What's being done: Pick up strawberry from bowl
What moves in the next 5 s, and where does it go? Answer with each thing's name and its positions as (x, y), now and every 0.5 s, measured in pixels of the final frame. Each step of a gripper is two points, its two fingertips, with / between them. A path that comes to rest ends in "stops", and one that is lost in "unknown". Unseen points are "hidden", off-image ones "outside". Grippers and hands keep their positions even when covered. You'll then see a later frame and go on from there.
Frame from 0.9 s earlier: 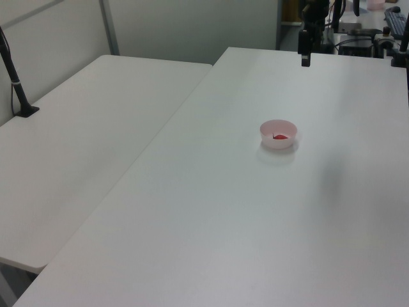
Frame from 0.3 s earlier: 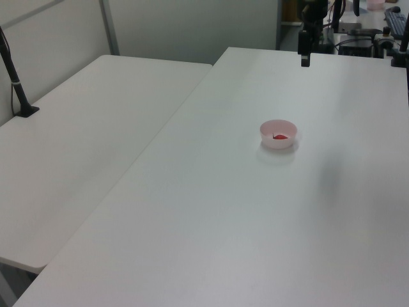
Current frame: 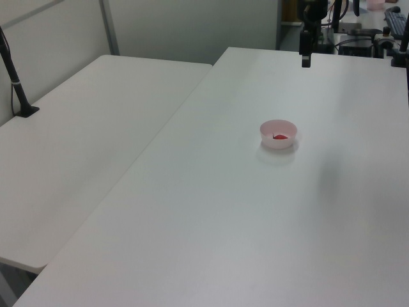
red strawberry: (280, 139) (280, 139) (280, 139) (280, 139) (280, 139) (283, 138) (282, 135) (282, 113) (282, 107) (284, 104) (288, 102)
gripper: (313, 52)/(307, 66) (305, 62)/(307, 75) (290, 81)/(291, 93) (279, 112)/(280, 123) (280, 125)/(281, 137) (282, 131)/(283, 142) (280, 133)/(281, 140) (280, 110)/(279, 117) (280, 97)/(277, 103) (283, 93)/(277, 103) (286, 65)/(278, 79)

